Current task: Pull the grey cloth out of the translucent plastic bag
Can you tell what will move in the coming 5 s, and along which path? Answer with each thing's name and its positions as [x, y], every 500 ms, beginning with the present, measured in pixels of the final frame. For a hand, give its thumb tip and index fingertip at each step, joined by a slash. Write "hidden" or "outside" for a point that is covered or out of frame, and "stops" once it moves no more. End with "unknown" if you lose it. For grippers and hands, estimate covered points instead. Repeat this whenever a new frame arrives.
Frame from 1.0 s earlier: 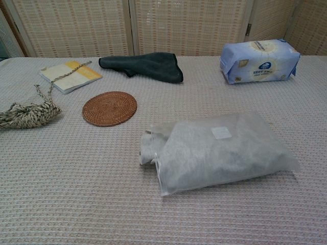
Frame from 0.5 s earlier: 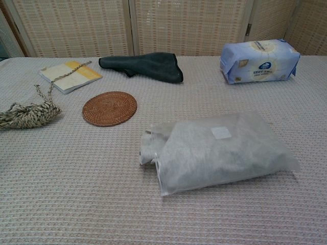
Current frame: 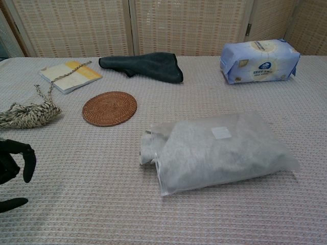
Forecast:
grey cloth: [213, 153] [213, 153] [213, 153] [213, 153] [213, 153] [213, 152] [211, 152] [208, 153] [205, 153] stops
left robot hand: [28, 201]/[27, 182] [89, 170]/[96, 154] [118, 166]/[122, 144] [135, 167]/[137, 152] [147, 163]/[147, 155] [152, 155]/[150, 151] [145, 152]/[143, 148] [138, 152]/[135, 148] [131, 149]/[129, 144] [129, 146]/[126, 143] [127, 144]/[124, 141]
right robot hand: outside outside outside outside outside outside outside [317, 170]/[316, 146] [297, 176]/[302, 156] [287, 168]/[296, 152] [288, 159]/[302, 154]

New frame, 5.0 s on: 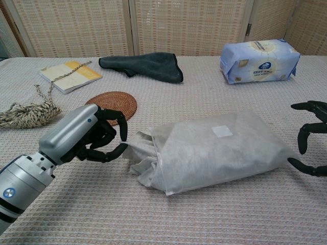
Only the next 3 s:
grey cloth: [204, 152] [203, 152] [197, 149] [171, 135] [122, 140] [111, 146] [111, 146]
translucent plastic bag: [221, 151] [219, 150] [226, 146] [248, 129] [268, 123] [275, 137] [276, 141]
left robot hand: [127, 144]/[124, 141] [125, 143]/[122, 139] [116, 136]/[113, 132] [79, 120]/[76, 116] [25, 108]/[22, 104] [20, 123]/[6, 114] outside
right robot hand: [288, 159]/[302, 154] [286, 156]/[297, 155] [294, 149]/[305, 149] outside outside outside outside

